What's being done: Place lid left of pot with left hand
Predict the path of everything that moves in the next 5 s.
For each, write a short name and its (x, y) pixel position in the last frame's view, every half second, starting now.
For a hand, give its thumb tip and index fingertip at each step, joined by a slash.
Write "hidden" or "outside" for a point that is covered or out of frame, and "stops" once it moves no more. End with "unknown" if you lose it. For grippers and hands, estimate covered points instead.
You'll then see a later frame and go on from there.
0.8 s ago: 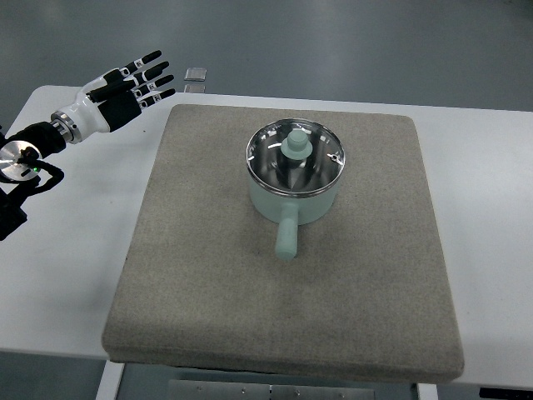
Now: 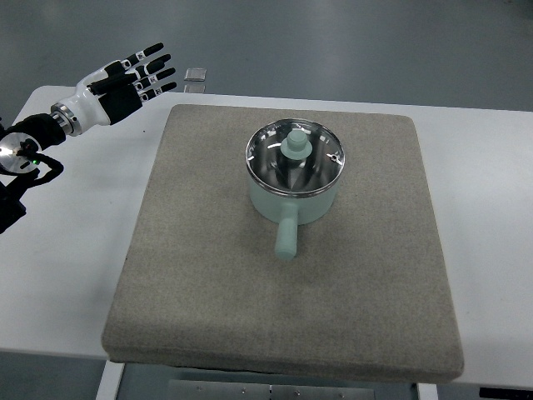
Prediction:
glass lid with mint green knob: (295, 157) (295, 157) (295, 157) (295, 157) (295, 157) (295, 157) (295, 157) (295, 157) (295, 157) (293, 152) (281, 126)
black and white robot hand: (164, 64)/(162, 45) (209, 83)/(213, 43) (239, 119)/(261, 62) (264, 137)/(306, 82) (273, 152)/(325, 103) (279, 160)/(334, 121) (285, 159)/(332, 130) (288, 154)/(321, 135) (290, 150)/(313, 138) (289, 144)/(308, 134) (277, 118)/(295, 107)

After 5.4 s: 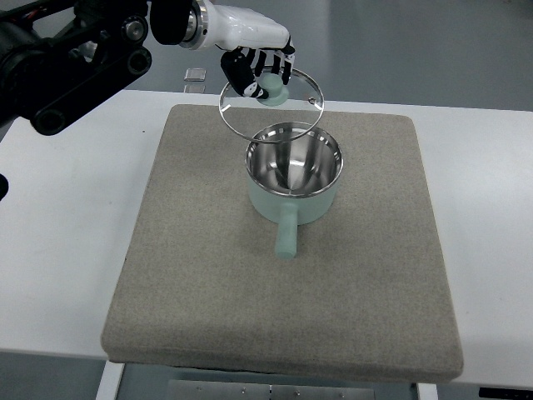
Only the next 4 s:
glass lid with mint green knob: (272, 104) (195, 108) (179, 156) (193, 168) (196, 167) (199, 167) stops
black and white robot hand: (266, 96)/(285, 83) (190, 99)/(206, 86) (175, 150)/(188, 137) (189, 162)/(202, 149) (198, 141)/(202, 116) (208, 120)/(201, 82) (209, 100)/(196, 54) (181, 82)/(173, 51) (153, 64)/(150, 48)

